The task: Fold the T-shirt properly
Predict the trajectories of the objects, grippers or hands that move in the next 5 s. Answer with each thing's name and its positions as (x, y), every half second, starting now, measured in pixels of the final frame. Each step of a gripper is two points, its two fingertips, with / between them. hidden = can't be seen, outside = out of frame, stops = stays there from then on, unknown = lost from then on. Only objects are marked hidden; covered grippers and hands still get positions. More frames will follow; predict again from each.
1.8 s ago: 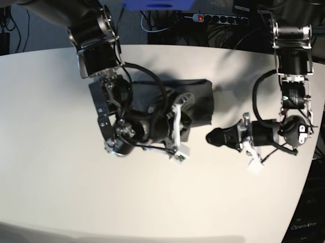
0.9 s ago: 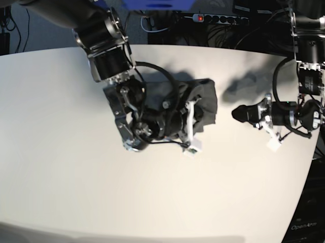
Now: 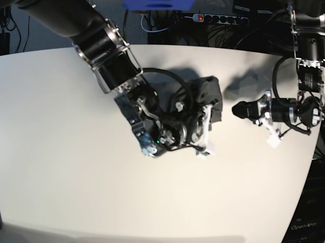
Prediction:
dark grey T-shirt: (187, 105) (190, 105) (194, 104) (196, 103) (198, 102) stops
left gripper: (207, 93)/(204, 90) (211, 90)/(208, 87) (215, 88)/(212, 85) (218, 84)/(215, 81) (218, 80)/(215, 77) (225, 81)/(220, 76) (231, 84)/(222, 75) (229, 89)/(218, 76) (226, 96)/(214, 81) (226, 100)/(211, 87) (224, 97)/(209, 86)
right gripper: (233, 111)/(233, 108) (235, 113)/(235, 110) (236, 116)/(236, 113) (238, 117)/(238, 114) (238, 117)/(238, 114) (238, 119)/(238, 116) (238, 120)/(238, 117) (238, 121)/(238, 118) (239, 123)/(239, 120) (241, 120)/(241, 117) (241, 116)/(241, 113)

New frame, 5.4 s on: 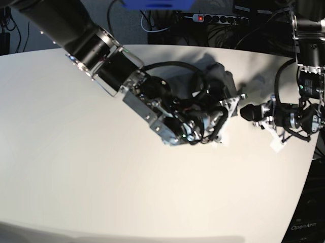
left gripper: (222, 95)/(207, 85) (210, 97)/(195, 88) (198, 99)/(183, 90) (192, 101)/(177, 92) (208, 98)/(196, 87) (236, 92)/(229, 77) (237, 91)/(229, 68) (212, 91)/(203, 70) (195, 80)/(187, 61) (191, 73)/(184, 53) (191, 73)/(184, 53)
right gripper: (240, 113)/(240, 110) (240, 112)/(240, 108) (240, 110)/(240, 107) (240, 109)/(240, 105) (240, 108)/(240, 105) (241, 108)/(241, 105) (243, 110)/(243, 107) (236, 115)/(236, 112) (228, 118)/(228, 115) (226, 120)/(226, 117) (225, 121)/(225, 118)

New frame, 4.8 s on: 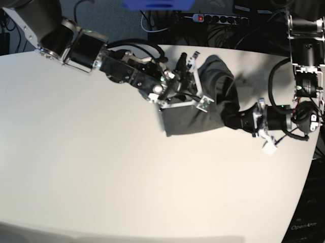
dark grey T-shirt: (198, 100) (198, 100) (197, 102) (195, 105) (193, 107) (194, 112) (193, 117) (187, 124) (183, 129) stops
left gripper: (191, 73)/(184, 53) (191, 73)/(184, 54) (192, 76)/(185, 57) (191, 80)/(183, 61) (189, 84)/(182, 65) (193, 92)/(188, 72) (184, 100)/(180, 81) (154, 106)/(150, 90) (134, 108)/(131, 94) (137, 110)/(135, 95) (142, 109)/(137, 92)
right gripper: (224, 122)/(224, 119) (227, 120)/(227, 116) (219, 113)/(219, 110) (216, 112)/(216, 108) (212, 110)/(212, 107) (216, 117)/(216, 113) (209, 127)/(210, 124) (185, 142)/(186, 139) (168, 151)/(169, 148) (193, 169)/(194, 165) (209, 133)/(210, 130)

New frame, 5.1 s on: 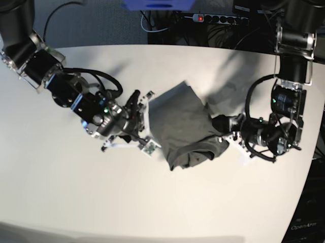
dark grey T-shirt: (184, 128) (184, 128) (184, 130) (183, 133) stops
left gripper: (143, 108)/(138, 91) (142, 101)/(136, 81) (149, 96)/(142, 76) (157, 91)/(149, 71) (159, 89)/(151, 69) (138, 100)/(130, 80) (103, 106)/(98, 86) (80, 89)/(76, 63) (84, 71)/(80, 34) (81, 50)/(81, 8) (85, 30)/(85, 1)
right gripper: (212, 123)/(213, 120) (211, 112)/(212, 109) (207, 122)/(207, 119) (202, 133)/(203, 129) (198, 143)/(199, 140) (211, 153)/(211, 149) (262, 144)/(263, 141) (271, 102)/(272, 98) (265, 79)/(266, 75) (251, 61)/(251, 58) (247, 36)/(247, 33)

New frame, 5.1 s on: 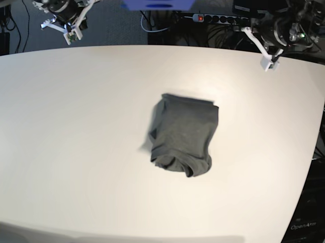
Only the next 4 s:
left gripper: (85, 26)/(85, 0) outside outside outside (120, 15)/(117, 2) (116, 11)/(117, 2) stops
right gripper: (246, 31)/(246, 28) outside outside outside (215, 8)/(216, 4) (213, 11)/(214, 7) (212, 11)/(212, 7) (210, 9)/(211, 5) (210, 9)/(210, 5)

